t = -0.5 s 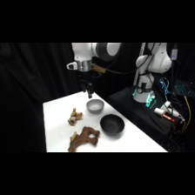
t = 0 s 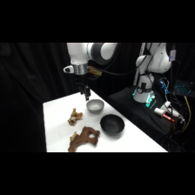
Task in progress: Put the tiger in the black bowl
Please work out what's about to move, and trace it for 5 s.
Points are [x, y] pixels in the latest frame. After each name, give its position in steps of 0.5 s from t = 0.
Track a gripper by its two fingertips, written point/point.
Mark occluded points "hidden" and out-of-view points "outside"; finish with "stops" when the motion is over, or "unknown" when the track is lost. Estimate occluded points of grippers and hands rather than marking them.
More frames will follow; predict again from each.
small tiger plush toy: [75, 118] [75, 118] [75, 118] [75, 118] [75, 118] [74, 117] [72, 115] [74, 109] [87, 107] [99, 110] [106, 115]
gripper: [82, 94]/[87, 100] [73, 98]/[79, 104] [67, 101]/[75, 106] [68, 109]/[76, 113] [69, 117]/[77, 120] [71, 120]/[77, 123] [69, 119]/[71, 119] [72, 113]/[73, 114] [84, 111]/[85, 112] [96, 115]/[98, 117] [102, 119]/[104, 120]

